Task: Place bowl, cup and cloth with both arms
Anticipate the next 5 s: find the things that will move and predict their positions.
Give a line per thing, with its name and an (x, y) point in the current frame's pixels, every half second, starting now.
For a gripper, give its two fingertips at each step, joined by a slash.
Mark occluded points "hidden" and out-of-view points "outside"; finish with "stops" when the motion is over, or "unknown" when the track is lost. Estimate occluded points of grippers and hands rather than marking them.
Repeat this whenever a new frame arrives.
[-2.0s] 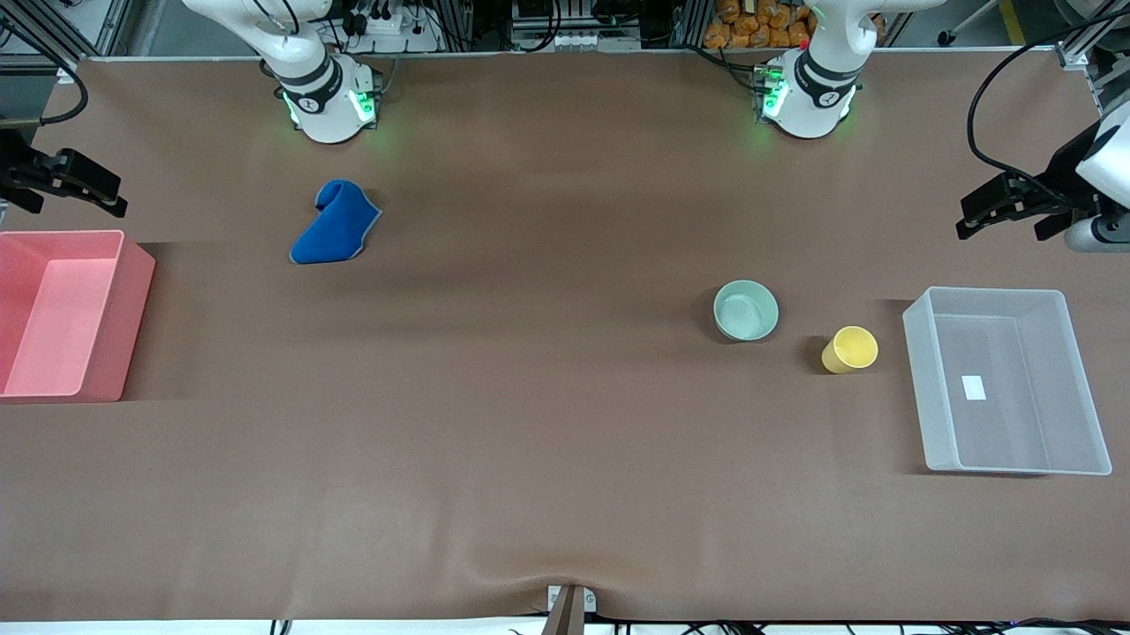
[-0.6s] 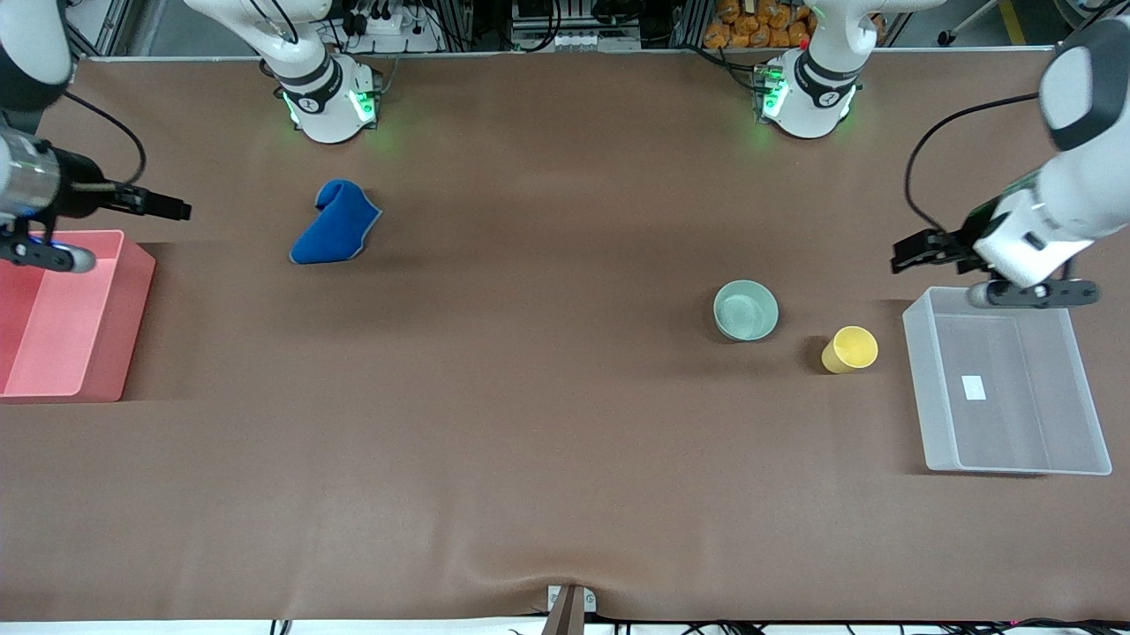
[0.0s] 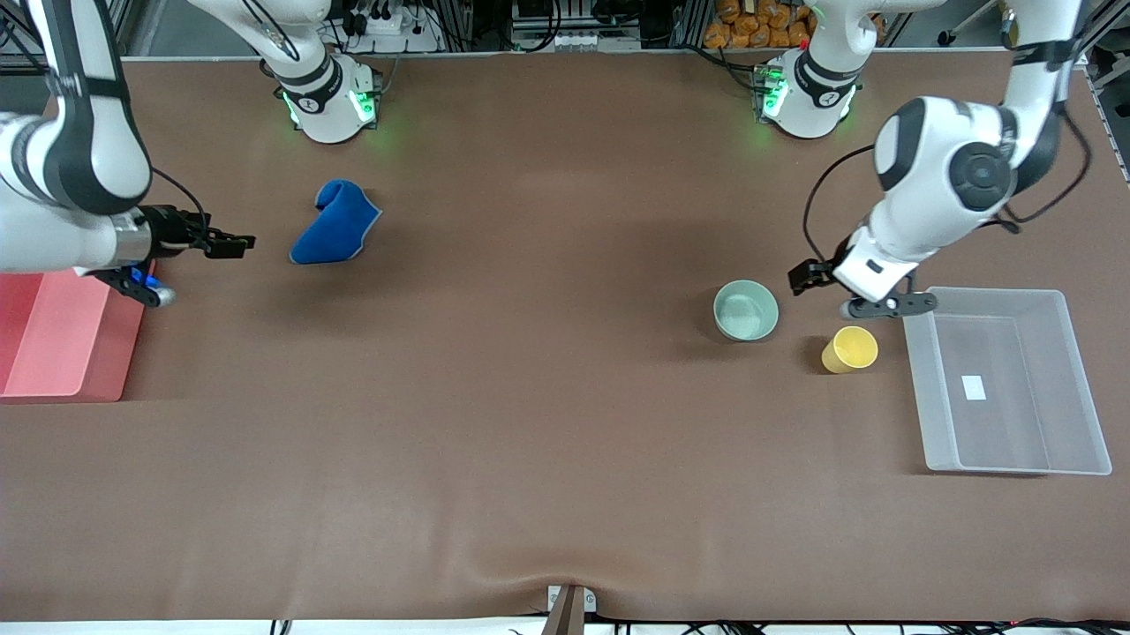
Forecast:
blue cloth: (335, 224) (335, 224) (335, 224) (336, 224) (336, 225) (311, 238) (247, 269) (178, 255) (106, 250) (64, 262) (45, 274)
pale green bowl: (745, 310) (745, 310) (743, 312) (742, 322) (809, 336) (930, 339) (974, 345) (976, 353) (967, 356) stops
robot's left gripper: (796, 290)/(846, 285) (769, 306)/(813, 299) (747, 314)/(777, 307) (762, 316)/(763, 316) (836, 334)/(837, 334) (989, 325)/(990, 325) (1031, 335)/(1032, 335) (1000, 352)/(1001, 351) (989, 355)/(992, 355) (992, 367)/(1029, 368) (994, 380)/(1047, 379)
robot's right gripper: (212, 220)/(253, 240) (247, 232)/(278, 256) (270, 232)/(300, 257) (285, 233)/(313, 254) (302, 239)/(310, 245) (290, 249)/(292, 250) (222, 248)/(225, 249) (145, 234)/(150, 235) (64, 221)/(67, 221) outside outside

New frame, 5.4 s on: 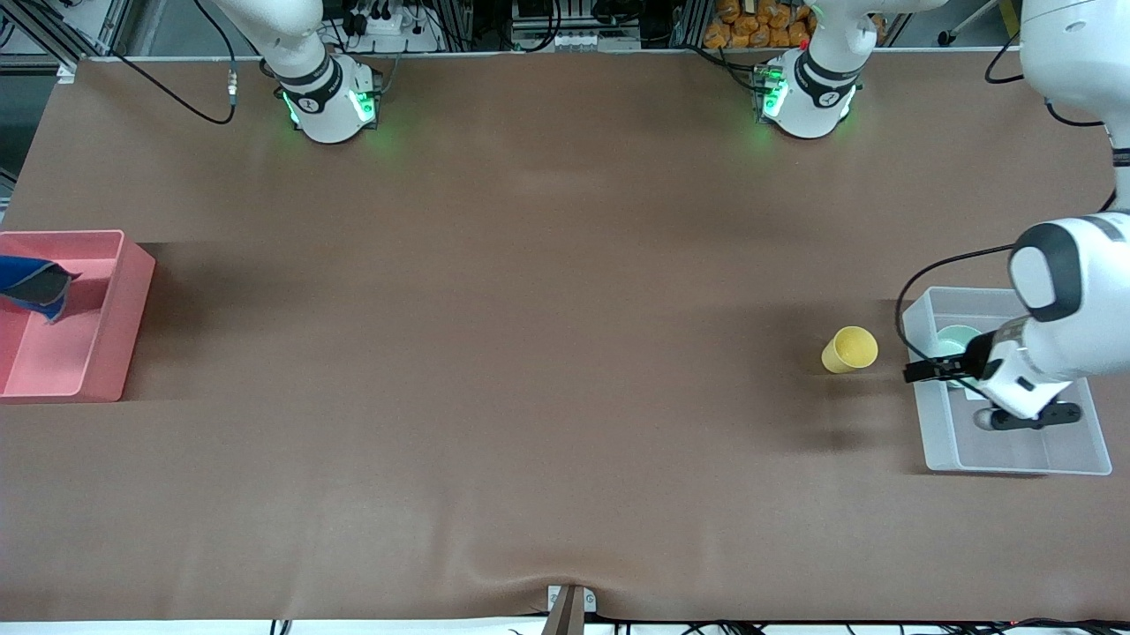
blue cloth: (30, 284) (53, 290) (67, 294) stops
yellow cup: (849, 349) (849, 349) (849, 349) (849, 349) (880, 359) (993, 346) (1019, 375) (1012, 405) (994, 418) stops
robot's left gripper: (912, 377)/(962, 371) (862, 369)/(909, 363) (860, 350)/(904, 346) (858, 349)/(877, 347) (897, 358)/(898, 358) (1016, 346)/(1018, 346) (1039, 373)/(1041, 373) (1031, 404)/(1033, 404) (1014, 418)/(1015, 418) (999, 421)/(1012, 420) (993, 425)/(1035, 423)
robot's right gripper: outside (5, 278)/(7, 278) (66, 293)/(67, 292) (95, 292)/(97, 291) (106, 290)/(107, 290) (105, 290)/(107, 290) (47, 294)/(78, 284) outside/(43, 262) (9, 267)/(64, 254) (48, 250)/(109, 243) (61, 219)/(127, 217)

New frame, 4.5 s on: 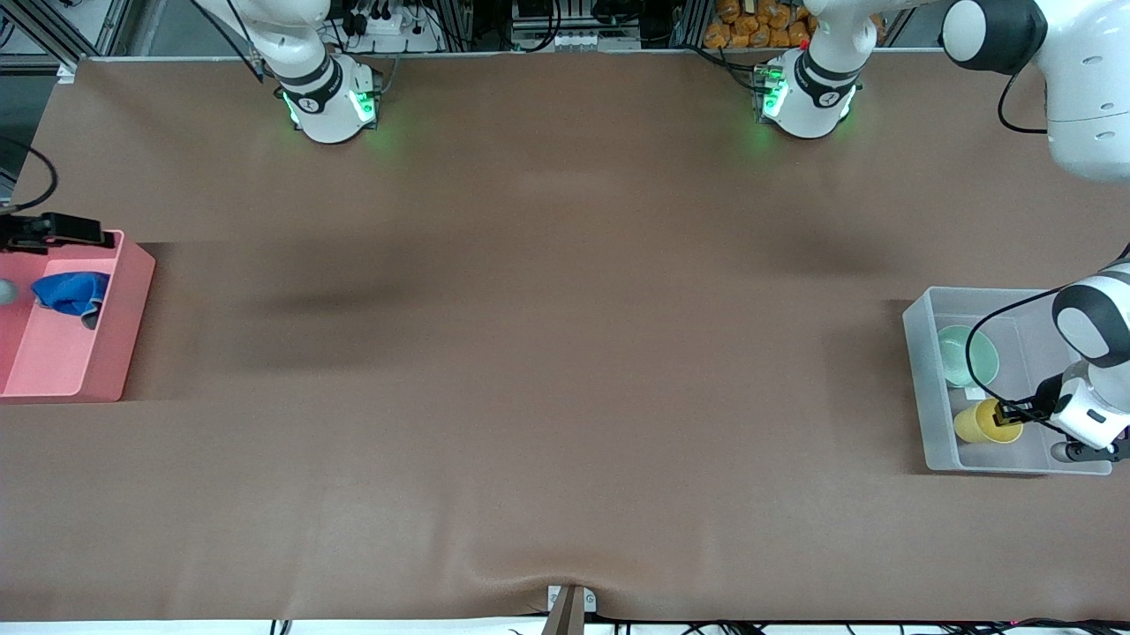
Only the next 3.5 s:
robot's left gripper: (999, 421)/(1012, 420) (994, 425)/(1036, 422) (1007, 388)/(1062, 386) (969, 373)/(1025, 360) (982, 289)/(1048, 284) (971, 230)/(1040, 230) (988, 256)/(1060, 256) (974, 254)/(1047, 257)
robot's right gripper: (50, 249)/(111, 242) (61, 218)/(127, 216) (33, 201)/(103, 203) (34, 187)/(104, 197) (32, 187)/(104, 190) stops

